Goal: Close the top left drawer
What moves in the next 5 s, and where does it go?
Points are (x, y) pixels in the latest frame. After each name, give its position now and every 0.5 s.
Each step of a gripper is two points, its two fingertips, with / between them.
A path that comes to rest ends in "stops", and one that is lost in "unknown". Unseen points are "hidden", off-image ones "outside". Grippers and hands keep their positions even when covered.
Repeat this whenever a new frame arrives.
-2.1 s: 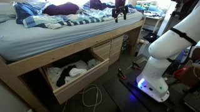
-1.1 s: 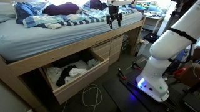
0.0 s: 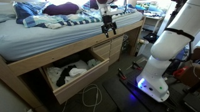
gripper: (115, 35)/(108, 37) (112, 43)/(105, 46) (110, 46)/(103, 49) (109, 49)/(102, 51) (107, 55)/(101, 58) (107, 55)/(101, 59) (109, 61)/(104, 66) (109, 62)/(104, 67) (107, 67)/(102, 71) (105, 74)/(103, 76) (101, 74)/(101, 74)

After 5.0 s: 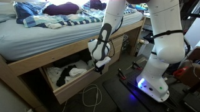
wooden drawer with clothes: (76, 74) (76, 74) (76, 74) (75, 74) (74, 73) (73, 72) (72, 72) (71, 71) stops
gripper: (101, 74)/(101, 74) (99, 74)/(99, 74) (100, 73)/(98, 74) (96, 72)/(96, 72) (95, 72)/(95, 72) (94, 72)/(94, 72) (92, 70)/(92, 70) (89, 70)/(89, 70) (87, 69)/(87, 69) stops

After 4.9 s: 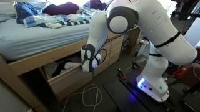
wooden drawer with clothes: (70, 70) (69, 70) (68, 69) (67, 68) (67, 67) (67, 67) stops
gripper: (86, 69)/(86, 69) (84, 67)/(84, 67) (82, 66)/(81, 66) (79, 65)/(79, 65) (78, 64)/(78, 64) (78, 64)/(78, 64) (78, 64)/(78, 64) (77, 65)/(77, 65) (74, 63)/(74, 63) (73, 67)/(71, 68) (79, 69)/(74, 72)

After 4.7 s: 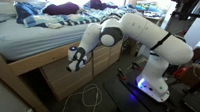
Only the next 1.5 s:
gripper: (75, 69)/(71, 71) (82, 68)/(76, 72) (84, 67)/(77, 71) (84, 66)/(77, 71)

